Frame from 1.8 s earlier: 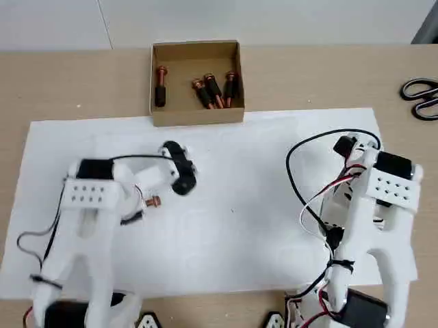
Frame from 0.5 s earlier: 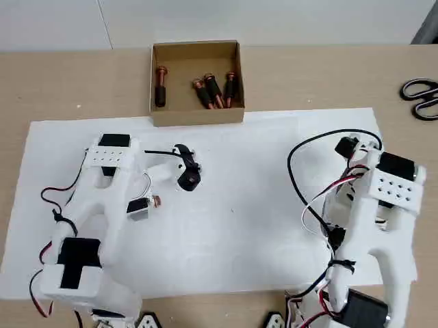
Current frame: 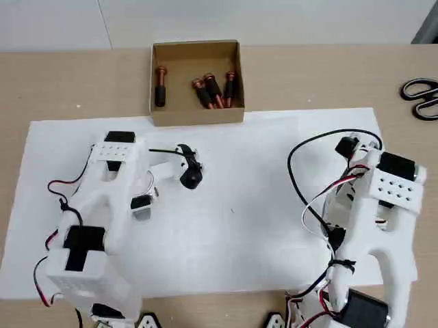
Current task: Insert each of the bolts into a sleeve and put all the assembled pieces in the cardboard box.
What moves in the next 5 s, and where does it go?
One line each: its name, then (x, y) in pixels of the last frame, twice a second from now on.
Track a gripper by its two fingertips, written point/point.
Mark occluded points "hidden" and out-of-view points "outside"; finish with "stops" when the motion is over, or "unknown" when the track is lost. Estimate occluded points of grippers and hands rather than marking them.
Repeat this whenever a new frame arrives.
copper bolt: hidden hidden hidden (145, 196) (145, 196) (146, 195) hidden hidden hidden (107, 141) (123, 148)
left gripper: (140, 195)/(143, 219) (142, 191)/(144, 212) (142, 189)/(144, 207) (142, 188)/(145, 203) (144, 190)/(146, 202) (144, 192)/(146, 202) (144, 184)/(146, 193) (135, 172)/(140, 177) (125, 159)/(133, 160) (104, 139)/(118, 138) (113, 138)/(128, 135)
right gripper: (334, 203)/(343, 195) (334, 203)/(343, 195) (334, 203)/(343, 195) (334, 203)/(343, 195) (334, 203)/(343, 195) (334, 203)/(343, 195) (334, 203)/(343, 195) (312, 206)/(322, 200) (289, 209)/(301, 204) (252, 203)/(264, 197) (225, 205)/(237, 198)

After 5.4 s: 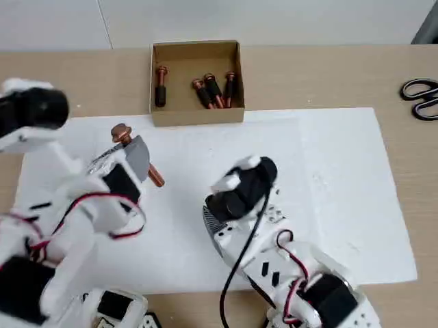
copper bolt: (138, 155) (155, 171) (172, 186) (177, 189) (184, 198) (190, 209) (191, 214) (194, 214) (201, 217) hidden (218, 188)
left gripper: (127, 141)/(140, 137) (144, 157)/(157, 152) (162, 172)/(174, 168) (167, 174)/(180, 170) (176, 186)/(191, 184) (184, 200)/(202, 200) (184, 208)/(201, 208) (185, 205)/(203, 211) (181, 199)/(209, 220) (158, 172)/(190, 178) (122, 147)/(134, 145)
right gripper: (205, 208)/(217, 200) (197, 215)/(209, 207) (188, 223)/(202, 214) (184, 224)/(197, 215) (188, 226)/(201, 217) (192, 229)/(205, 219) (191, 229)/(204, 220) (192, 227)/(205, 218) (195, 224)/(209, 215) (198, 218)/(211, 210) (211, 196)/(224, 188)

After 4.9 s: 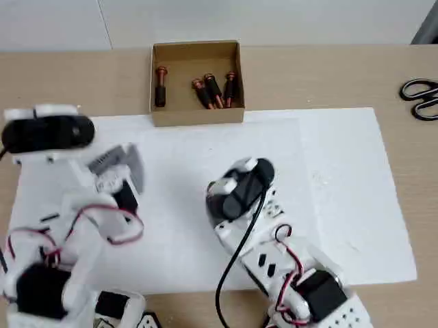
copper bolt: (216, 199) (229, 145) (230, 96) (219, 70) hidden (182, 108) stops
copper bolt with black sleeve: (203, 94) (203, 94) (203, 94) (203, 94) (203, 94) hidden hidden hidden (200, 85) stops
left gripper: (121, 146)/(133, 144) (125, 151)/(136, 150) (128, 155)/(137, 154) (129, 156)/(138, 155) (129, 157)/(138, 157) (130, 159)/(139, 159) (132, 165)/(140, 165) (125, 151)/(134, 150) (121, 149)/(129, 148) (109, 162)/(117, 162) (107, 181)/(114, 181)
right gripper: (209, 206)/(222, 198) (222, 153)/(235, 147) (224, 105)/(236, 100) (207, 83)/(219, 79) (194, 91)/(207, 85) (182, 98)/(200, 89) (183, 82)/(211, 58) (183, 56)/(214, 45) (198, 64)/(222, 52) (223, 64)/(237, 59) (245, 75)/(256, 71)

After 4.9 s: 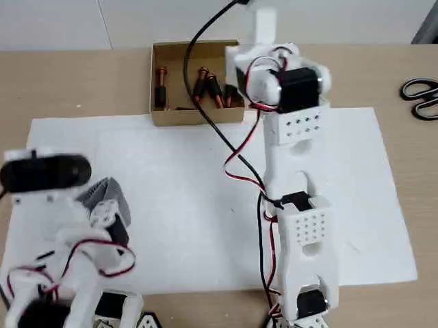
left gripper: (106, 178)/(113, 178) (111, 190)/(118, 190) (116, 202)/(123, 202) (122, 208)/(129, 208) (128, 215)/(136, 215) (134, 220)/(142, 220) stops
right gripper: (239, 63)/(250, 59) (269, 122)/(279, 120) (299, 182)/(308, 180) (297, 196)/(305, 194) (294, 210)/(302, 208) (292, 222)/(300, 220) stops

